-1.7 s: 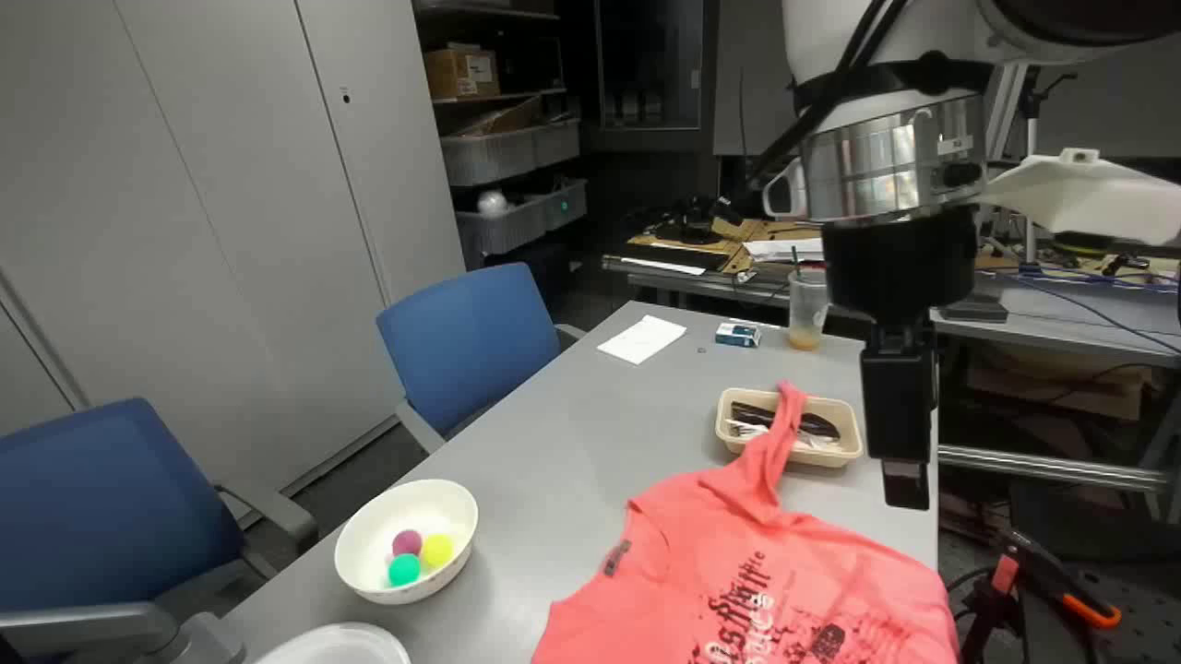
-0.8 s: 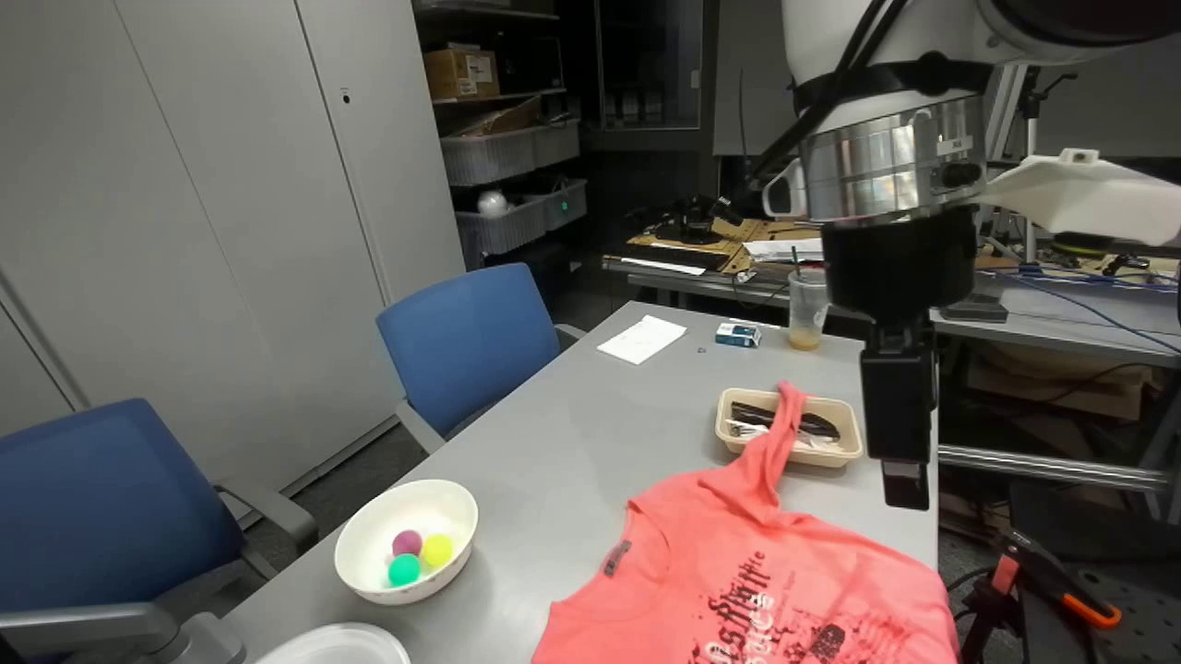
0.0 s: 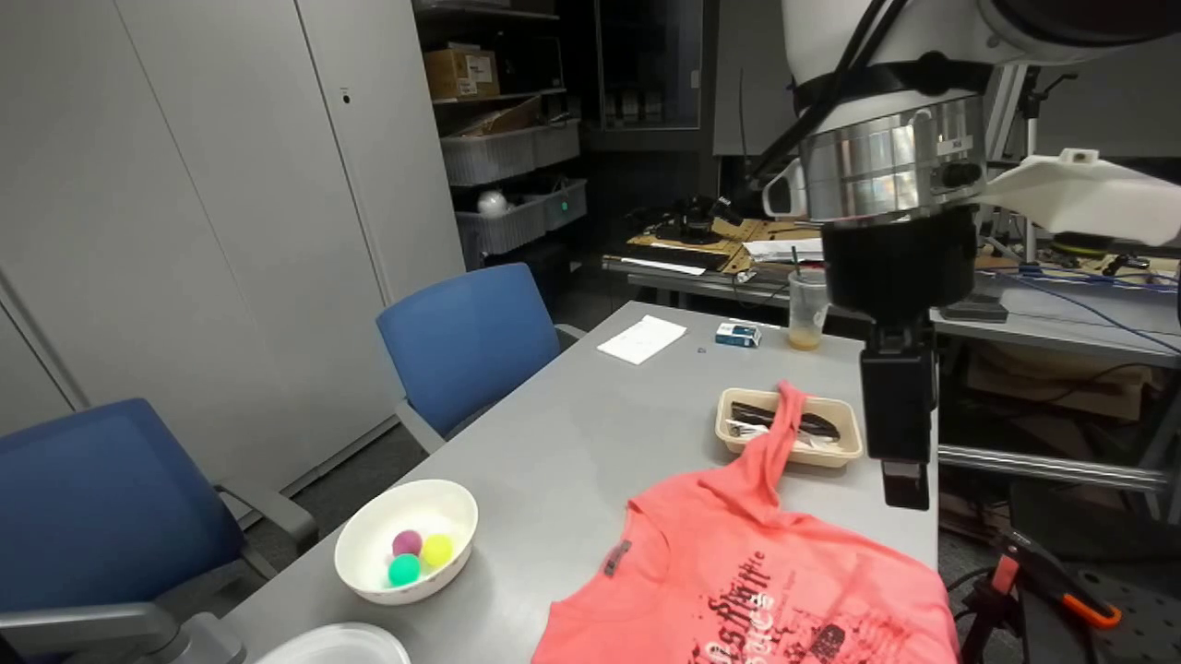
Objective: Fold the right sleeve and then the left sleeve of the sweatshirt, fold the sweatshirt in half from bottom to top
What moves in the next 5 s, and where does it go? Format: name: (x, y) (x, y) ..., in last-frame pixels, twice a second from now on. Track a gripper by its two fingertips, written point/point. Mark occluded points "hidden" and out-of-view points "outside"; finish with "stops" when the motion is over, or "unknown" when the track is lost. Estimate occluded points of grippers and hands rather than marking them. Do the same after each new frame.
gripper: (912, 425)/(905, 495) (912, 425)/(905, 495) (905, 409)/(891, 471) (880, 332)/(833, 363) (868, 316)/(812, 339) (861, 316)/(801, 335) (870, 296)/(806, 298) (869, 288)/(805, 285) (857, 300)/(794, 300) (827, 321)/(769, 323) (822, 330)/(766, 333)

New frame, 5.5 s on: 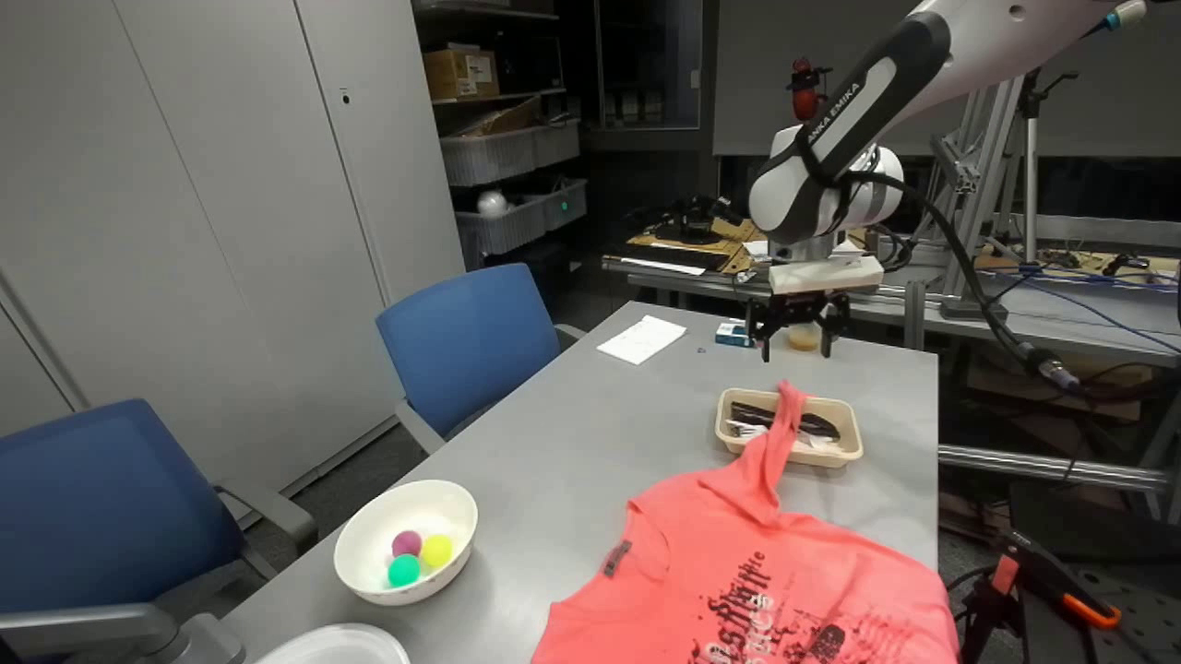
gripper: (826, 354)/(771, 359) (811, 374)/(761, 377) (809, 389)/(763, 390) (802, 409)/(777, 409) (786, 407)/(784, 407) (758, 391)/(756, 391) (744, 426)/(742, 427) (746, 420)/(744, 422) (750, 459)/(748, 461) (750, 488)/(749, 491) (728, 502)/(728, 505)

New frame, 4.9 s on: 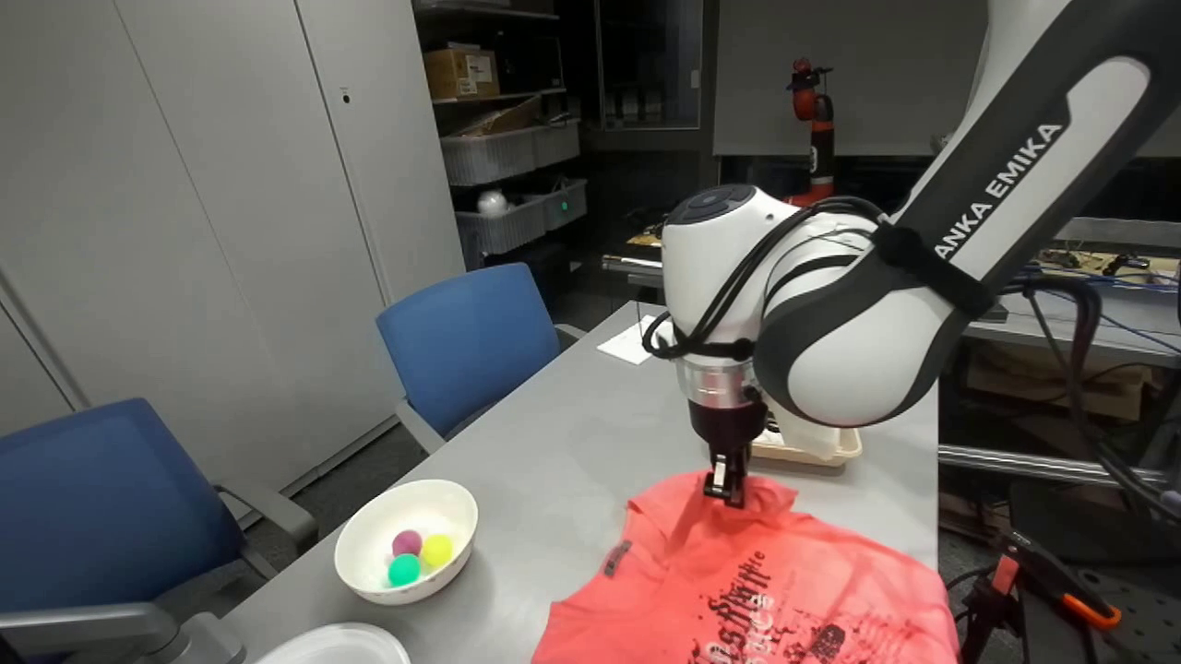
gripper: (736, 499)/(735, 502) (717, 509)/(716, 512) (709, 528)/(709, 531) (703, 549)/(702, 557) (706, 524)/(699, 574) (711, 504)/(699, 573) (712, 505)/(700, 574) (681, 544)/(685, 629) (629, 629)/outside (625, 640)/outside outside

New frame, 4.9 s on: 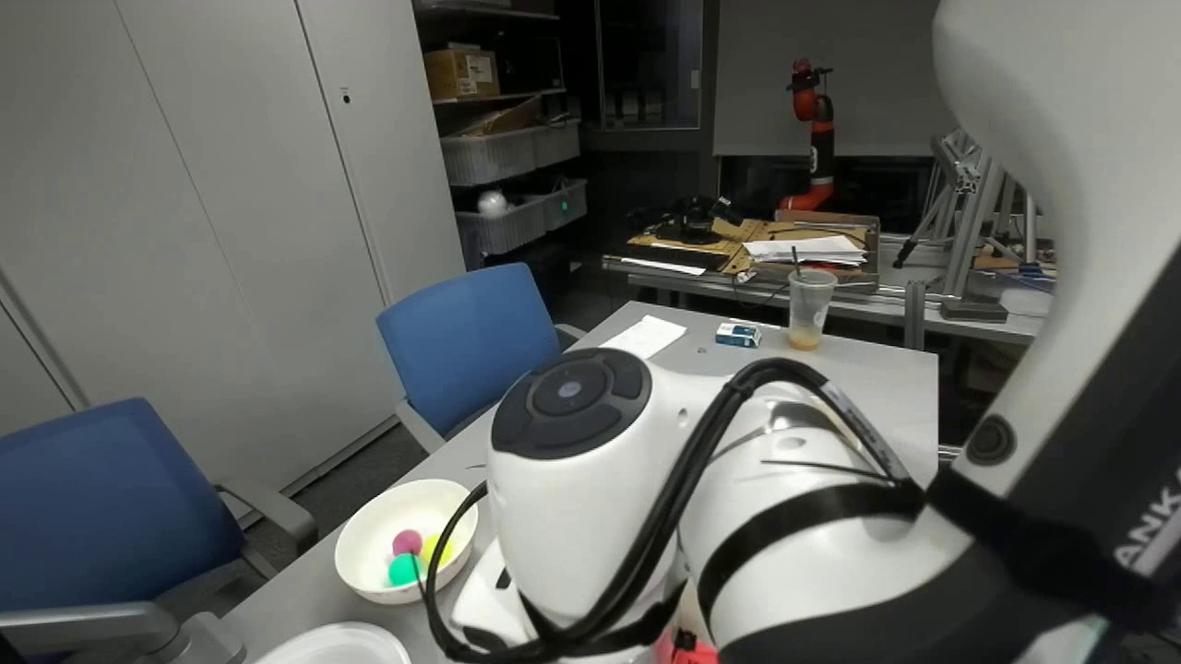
gripper: outside outside outside outside outside outside (651, 515)/(652, 518) (699, 424)/(700, 427) (723, 420)/(726, 445) (720, 456)/(740, 526) (720, 572)/outside

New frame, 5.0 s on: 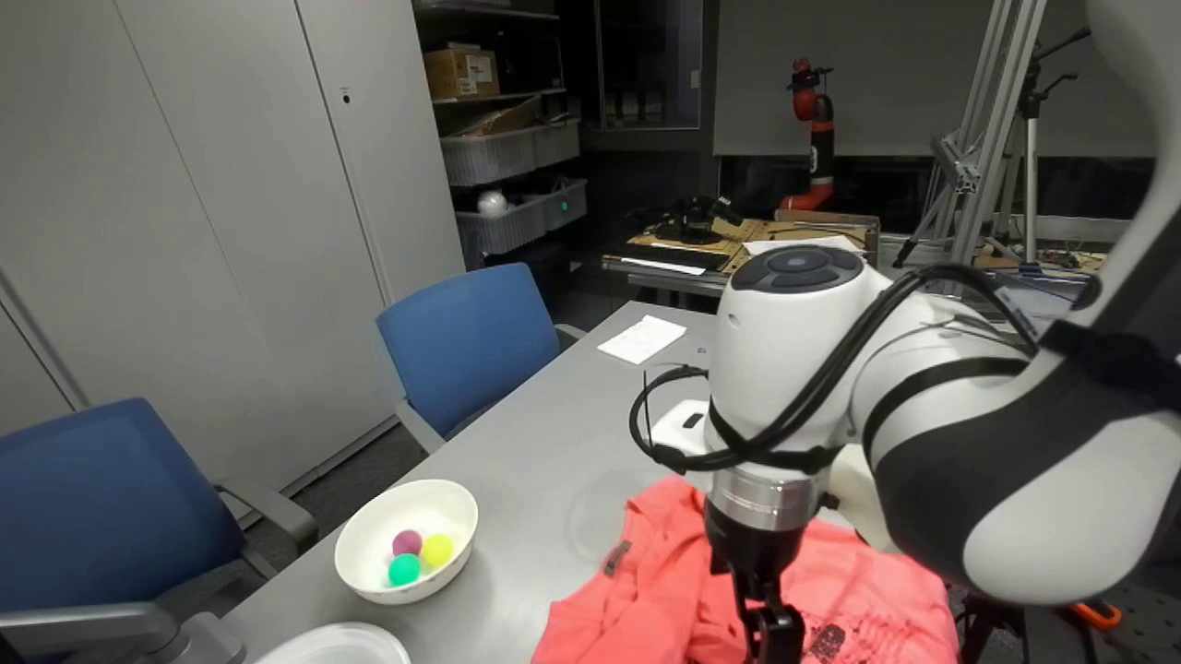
coral printed sweatshirt: (747, 596) (747, 596) (747, 596) (747, 596) (747, 596) (744, 596) (728, 595) (711, 594) (694, 594) stops
gripper: (720, 572)/outside (705, 615)/outside (711, 588)/outside (721, 561)/(701, 638) (730, 591)/outside (721, 602)/outside (683, 588)/(657, 655) (636, 569)/(606, 631) (609, 558)/(577, 617) (612, 541)/(581, 600) (673, 539)/(646, 604)

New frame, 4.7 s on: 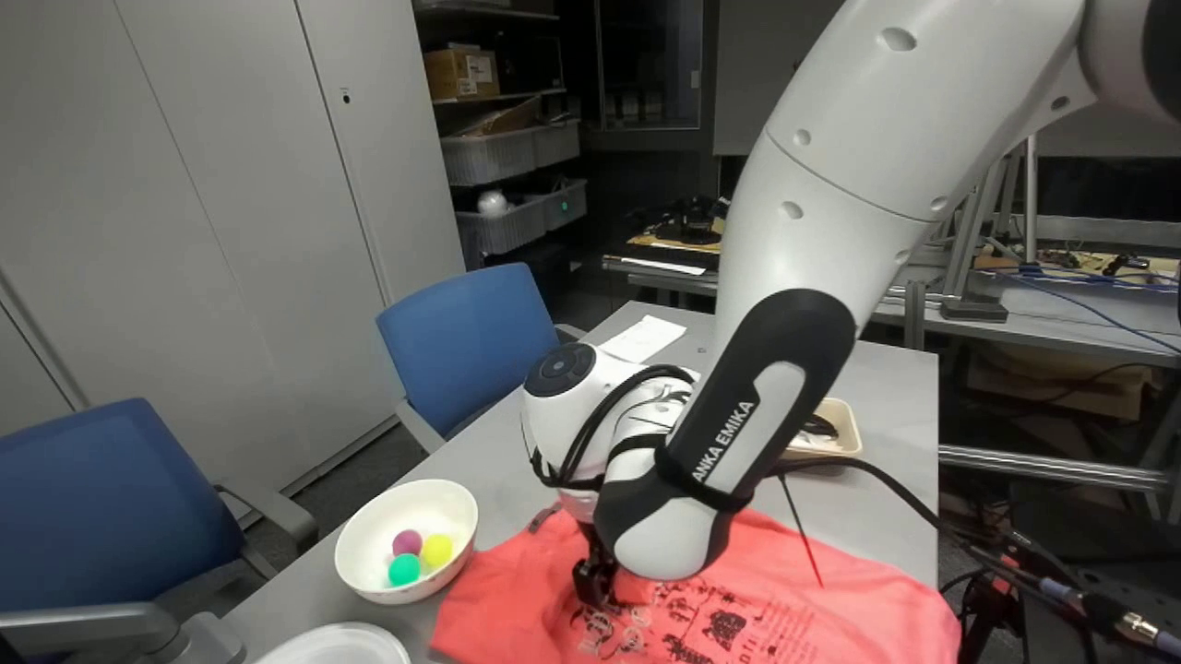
coral printed sweatshirt: (688, 592) (688, 592) (688, 592) (688, 592) (688, 592) (688, 592) (689, 593) (691, 595) (682, 595) (652, 592) (611, 588)
gripper: (639, 537)/(610, 598) (701, 561)/(678, 634) (742, 635)/outside outside outside outside outside outside outside (711, 568)/(716, 582) (591, 504)/(592, 518)

